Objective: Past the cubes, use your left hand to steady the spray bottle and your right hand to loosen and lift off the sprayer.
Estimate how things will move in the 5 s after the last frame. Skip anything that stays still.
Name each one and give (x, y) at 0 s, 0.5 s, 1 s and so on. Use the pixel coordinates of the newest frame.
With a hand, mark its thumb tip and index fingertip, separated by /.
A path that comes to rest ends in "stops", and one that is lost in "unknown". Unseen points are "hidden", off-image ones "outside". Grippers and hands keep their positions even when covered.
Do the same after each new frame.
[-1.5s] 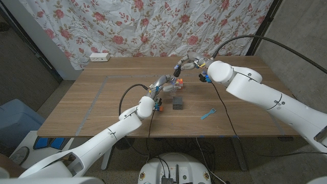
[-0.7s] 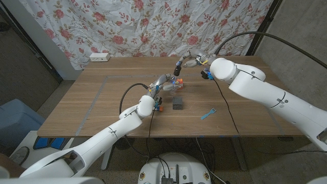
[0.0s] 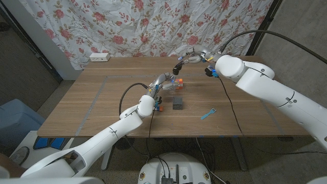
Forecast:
right robot hand: (181, 63)/(178, 60) (180, 61)/(180, 59) (179, 60)/(181, 58) (177, 58)/(182, 58) (176, 59)/(181, 60) (174, 60)/(180, 61) (172, 61)/(179, 62) (172, 63)/(179, 63) (173, 66)/(178, 64) (174, 67)/(178, 65) (175, 67)/(178, 66)

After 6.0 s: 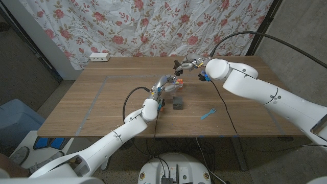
right robot hand: (176, 70)/(180, 65) (177, 71)/(179, 64) (178, 71)/(177, 63) (179, 70)/(176, 63) (181, 69)/(176, 64) (182, 68)/(177, 65) (183, 67)/(177, 66) (184, 66)/(178, 63) (185, 64)/(180, 60) (185, 61)/(184, 57) (183, 59)/(186, 57)

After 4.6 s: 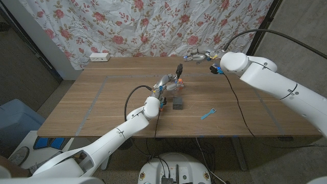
right robot hand: (184, 60)/(184, 57) (182, 58)/(186, 57) (179, 59)/(184, 60) (176, 61)/(182, 63) (175, 63)/(181, 65) (175, 66)/(180, 67) (176, 69)/(181, 67) (178, 71)/(183, 67) (177, 72)/(183, 66) stops

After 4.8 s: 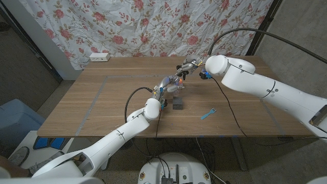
black trigger sprayer with tube: (181, 72) (181, 72) (182, 72) (182, 72) (182, 72) (182, 71) (183, 70) (183, 67) (185, 63) (186, 59) (187, 55)
right robot hand: (176, 74)/(182, 67) (177, 74)/(183, 67) (177, 74)/(183, 67) (177, 74)/(182, 67) (177, 74)/(182, 67) (177, 74)/(182, 66) (177, 72)/(183, 64) (178, 69)/(184, 61) (179, 65)/(185, 58) (181, 61)/(186, 54) (181, 57)/(187, 49)

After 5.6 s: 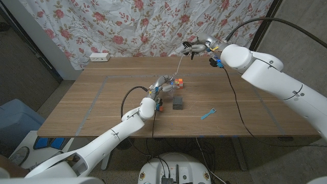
clear plastic bottle: (173, 85) (171, 85) (169, 84) (166, 84) (162, 84) (158, 84) (154, 84) (150, 85) (148, 85) (147, 87) (147, 88)
black trigger sprayer with tube: (188, 51) (192, 48) (196, 46) (200, 47) (203, 49) (204, 51) (205, 54) (205, 56) (205, 57) (205, 59) (205, 60)
left robot hand: (179, 87)/(174, 79) (178, 87)/(172, 79) (176, 86)/(170, 79) (172, 86)/(166, 78) (169, 85)/(163, 78) (165, 84)/(159, 78) (161, 84)/(155, 79) (157, 85)/(152, 79) (154, 85)/(149, 80) (153, 87)/(148, 82) (154, 88)/(147, 83)
right robot hand: (181, 52)/(188, 44) (186, 49)/(193, 42) (190, 47)/(197, 41) (194, 48)/(200, 42) (198, 50)/(204, 43) (198, 53)/(205, 46) (200, 55)/(206, 49) (200, 57)/(206, 51) (200, 58)/(206, 52) (200, 60)/(206, 54) (200, 61)/(206, 55)

